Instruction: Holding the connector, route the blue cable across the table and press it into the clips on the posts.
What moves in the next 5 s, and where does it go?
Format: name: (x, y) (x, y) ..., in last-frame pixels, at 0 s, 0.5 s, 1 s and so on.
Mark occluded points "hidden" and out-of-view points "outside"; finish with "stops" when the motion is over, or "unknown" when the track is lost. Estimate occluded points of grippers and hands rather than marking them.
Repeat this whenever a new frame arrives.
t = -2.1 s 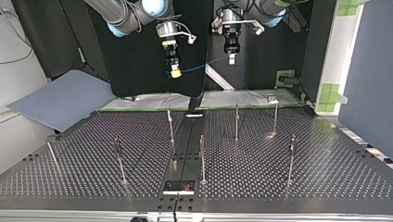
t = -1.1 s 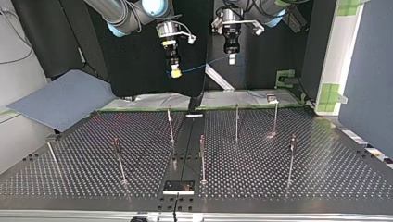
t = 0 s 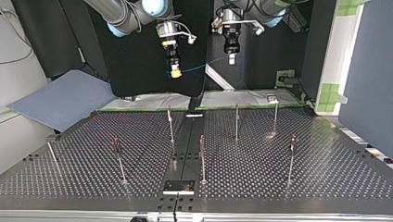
blue cable with connector: (226, 66) (227, 65) (228, 64) (228, 64) (229, 64) (231, 67) (237, 72) (242, 77) (249, 83) (259, 91) (267, 98)
robot's left gripper: (232, 63) (233, 62) (233, 62) (233, 62) (233, 62) (240, 63) (249, 77) (264, 80) (277, 86) (297, 98) (301, 106)
robot's right gripper: (177, 73) (179, 72) (181, 66) (181, 66) (181, 66) (186, 73) (189, 85) (195, 94) (207, 96) (215, 101) (227, 106)

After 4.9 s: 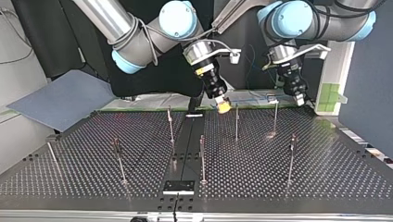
blue cable with connector: (266, 96) (270, 103) (273, 109) (276, 114) (277, 117) (279, 120) (279, 123) (280, 125) (280, 127) stops
robot's left gripper: (301, 104) (301, 115) (306, 117) (314, 127) (317, 133) (319, 143) (320, 153) (318, 158) (318, 161) (316, 162) (317, 156)
robot's right gripper: (224, 105) (233, 114) (235, 124) (239, 135) (241, 130) (237, 131) (230, 137) (228, 141) (228, 145) (227, 148) (227, 148)

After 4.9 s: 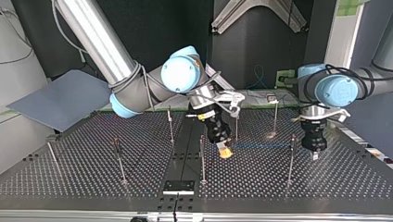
blue cable with connector: (279, 130) (277, 128) (274, 125) (273, 124) (271, 124) (270, 125) (269, 125) (269, 126) (269, 126) (269, 123) (268, 118)
robot's left gripper: (317, 159) (319, 142) (313, 131) (310, 127) (298, 124) (283, 129) (274, 144) (271, 150) (270, 148) (272, 140) (268, 127)
robot's right gripper: (227, 148) (227, 147) (229, 142) (226, 143) (225, 143) (223, 145) (221, 145) (221, 145) (222, 145) (218, 136) (218, 134)

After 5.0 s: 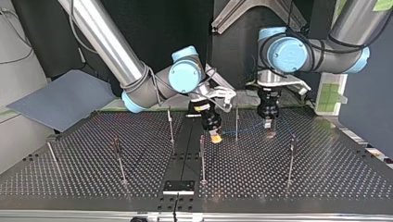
blue cable with connector: (268, 118) (265, 109) (265, 109) (265, 110) stops
robot's left gripper: (268, 127) (256, 107) (256, 107) (259, 107) (261, 112) (261, 116) stops

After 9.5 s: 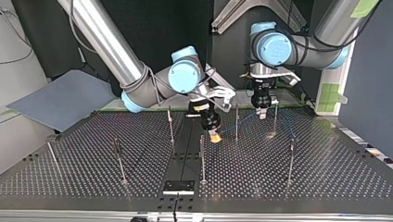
robot's right gripper: (217, 134) (215, 133) (214, 129) (213, 126) stops

